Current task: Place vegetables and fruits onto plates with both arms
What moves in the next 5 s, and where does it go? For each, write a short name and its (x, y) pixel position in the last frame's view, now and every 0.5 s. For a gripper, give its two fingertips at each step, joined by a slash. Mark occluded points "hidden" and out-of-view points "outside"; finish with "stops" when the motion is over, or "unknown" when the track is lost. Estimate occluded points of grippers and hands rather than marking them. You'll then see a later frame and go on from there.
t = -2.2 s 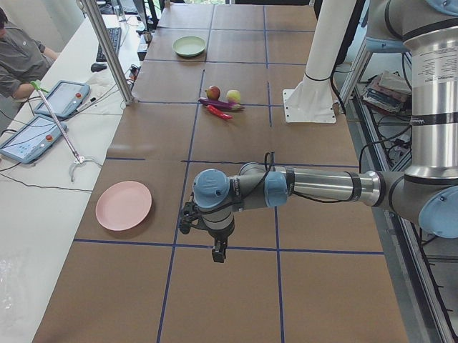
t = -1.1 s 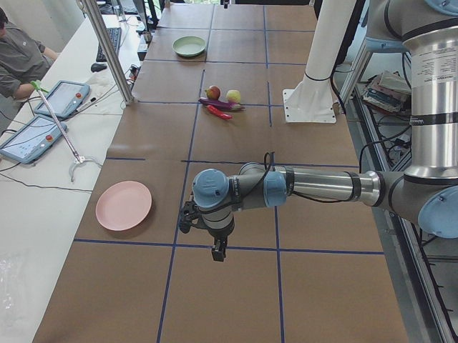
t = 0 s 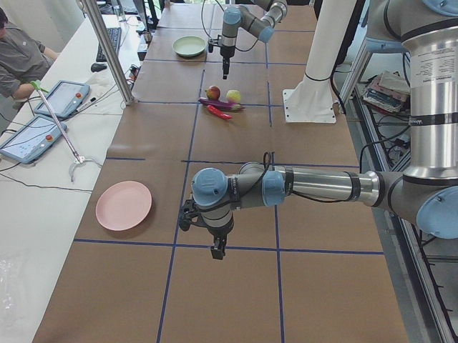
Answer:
yellow-green peach: (233, 96) (233, 96) (233, 96) (233, 96) (229, 90) (218, 74) (206, 58) (193, 42) (194, 39) (197, 40) (198, 40)
robot's right gripper: (224, 80)/(224, 71) (227, 93)/(227, 82) (229, 99)/(229, 88) (232, 102)/(231, 90) (230, 99)/(229, 90) (216, 75)/(215, 66) (199, 47)/(196, 40) (191, 42)/(187, 37) (195, 42)/(191, 37) (199, 41)/(195, 37) (198, 41)/(194, 35)

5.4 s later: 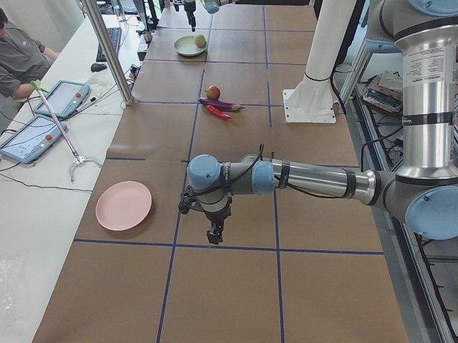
purple eggplant: (220, 104) (220, 104) (220, 104) (220, 104) (220, 104) (220, 104) (217, 103) (209, 99) (193, 103) (153, 132) (130, 166)
robot's left gripper: (219, 240)/(227, 216) (192, 202)/(206, 183) (191, 162)/(202, 145) (218, 122)/(224, 107) (233, 108)/(235, 96) (233, 110)/(234, 99) (231, 112)/(232, 104) (230, 107)/(230, 103) (207, 102)/(207, 98) (168, 132)/(167, 127) (139, 173)/(141, 169)
robot's right gripper: (194, 32)/(191, 26) (206, 15)/(205, 8) (223, 11)/(222, 5) stops

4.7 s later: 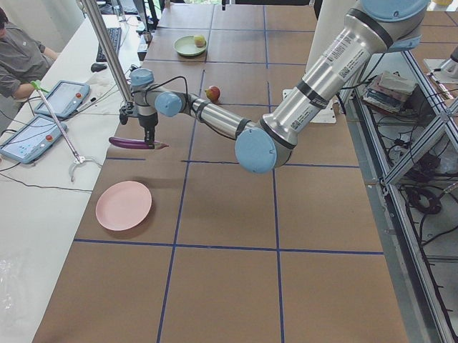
red pomegranate: (213, 93) (213, 93) (213, 93) (213, 93) (213, 93) (213, 93) (213, 93) (213, 93) (213, 93) (211, 92) (203, 82)
purple eggplant: (137, 144) (125, 182) (120, 200) (118, 206) (117, 211) stops
robot's left gripper: (152, 149)/(153, 144) (136, 191)/(137, 186) (134, 209)/(136, 203) (131, 212)/(136, 198) (133, 208)/(140, 189) (133, 205)/(141, 186) (134, 204)/(142, 185) (135, 201)/(142, 182) (137, 202)/(144, 183) (138, 203)/(145, 184) (141, 205)/(148, 186)
robot's right gripper: (223, 11)/(224, 6) (222, 11)/(222, 6) (221, 16)/(220, 11) (215, 20)/(214, 15) (210, 34)/(207, 29) (209, 57)/(207, 50) (207, 82)/(208, 73) (207, 94)/(209, 84) (211, 97)/(211, 86) (213, 99)/(213, 88) (208, 94)/(208, 85)

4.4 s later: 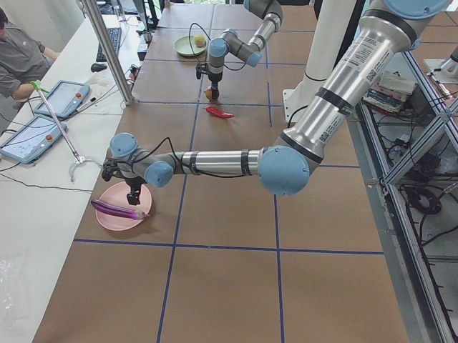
red pomegranate: (213, 93) (204, 83) (197, 73) (192, 62) (188, 52) (186, 47) stops
robot's left gripper: (138, 203)/(145, 184) (140, 205)/(147, 186) (142, 204)/(149, 186) (142, 203)/(149, 185) (143, 201)/(150, 183) (143, 195)/(150, 177) (151, 173)/(157, 156) (175, 144)/(180, 128) (195, 122)/(199, 108) (211, 114)/(214, 103) (214, 115)/(216, 106)
robot's right gripper: (213, 99)/(213, 88) (210, 96)/(210, 87) (195, 72)/(193, 63) (189, 48)/(185, 42) (189, 47)/(185, 41) (185, 39)/(182, 31) (193, 21)/(192, 14) (218, 13)/(218, 6) (225, 11)/(225, 5) stops

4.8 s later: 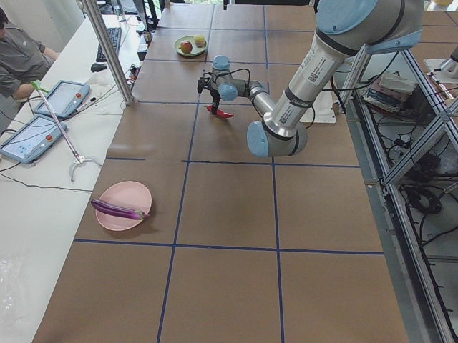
red chili pepper: (219, 113) (207, 116) (195, 119) (182, 123) (161, 154) (140, 186) (129, 203) stops
robot's left gripper: (214, 114)/(216, 105) (214, 117)/(217, 108) (211, 115)/(212, 111) (180, 127)/(181, 122) (142, 167)/(144, 162) (126, 191)/(129, 186) (117, 200)/(127, 190) (120, 202)/(132, 186) (144, 197)/(156, 178) (191, 227)/(198, 204) (221, 241)/(226, 216)
robot's right gripper: (225, 11)/(225, 4) (225, 11)/(225, 4) (226, 11)/(225, 4) (226, 11)/(225, 4) (226, 11)/(225, 5) (226, 11)/(225, 5) (226, 11)/(225, 5) (228, 10)/(227, 4) (233, 4)/outside (236, 3)/outside (237, 3)/outside

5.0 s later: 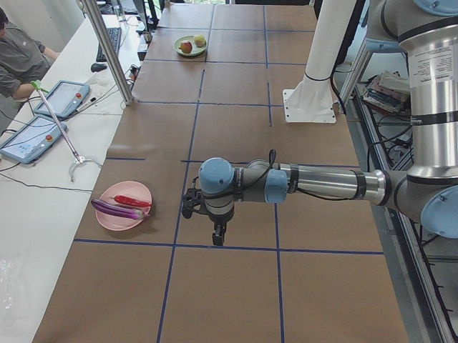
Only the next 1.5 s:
robot's left gripper: (221, 241)/(225, 216) (231, 244)/(235, 219) stops

